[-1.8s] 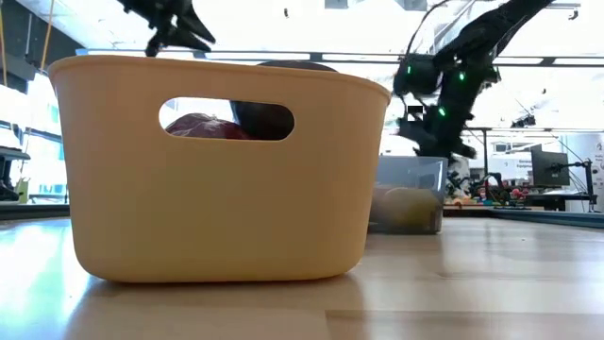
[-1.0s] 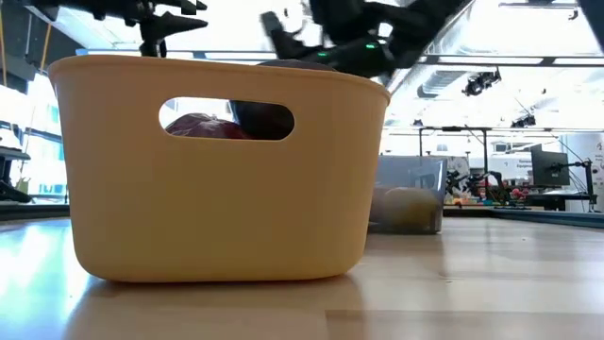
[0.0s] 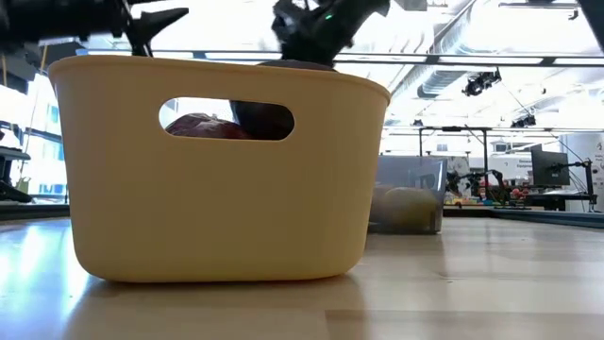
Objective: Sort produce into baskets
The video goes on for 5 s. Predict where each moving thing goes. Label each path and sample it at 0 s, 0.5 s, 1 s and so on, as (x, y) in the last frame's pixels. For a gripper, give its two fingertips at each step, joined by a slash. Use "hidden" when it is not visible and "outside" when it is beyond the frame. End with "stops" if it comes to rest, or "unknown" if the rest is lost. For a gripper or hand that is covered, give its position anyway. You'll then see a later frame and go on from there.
robot's left gripper: outside (182, 33)/(182, 32) (169, 51)/(169, 50) (164, 48)/(164, 48) (163, 53)/(163, 53) (163, 53)/(163, 53) (163, 52)/(163, 52) (163, 52)/(163, 52) (163, 52)/(163, 52) (158, 39)/(158, 39) (157, 41)/(157, 41)
robot's right gripper: (267, 97)/(273, 105) (323, 65)/(324, 65) (376, 46)/(376, 46) (443, 27)/(443, 27) (472, 21)/(472, 21) (497, 43)/(497, 43) (491, 68)/(491, 68) (482, 93)/(482, 93) (486, 71)/(486, 71) (479, 84)/(479, 84) (478, 87)/(478, 87)

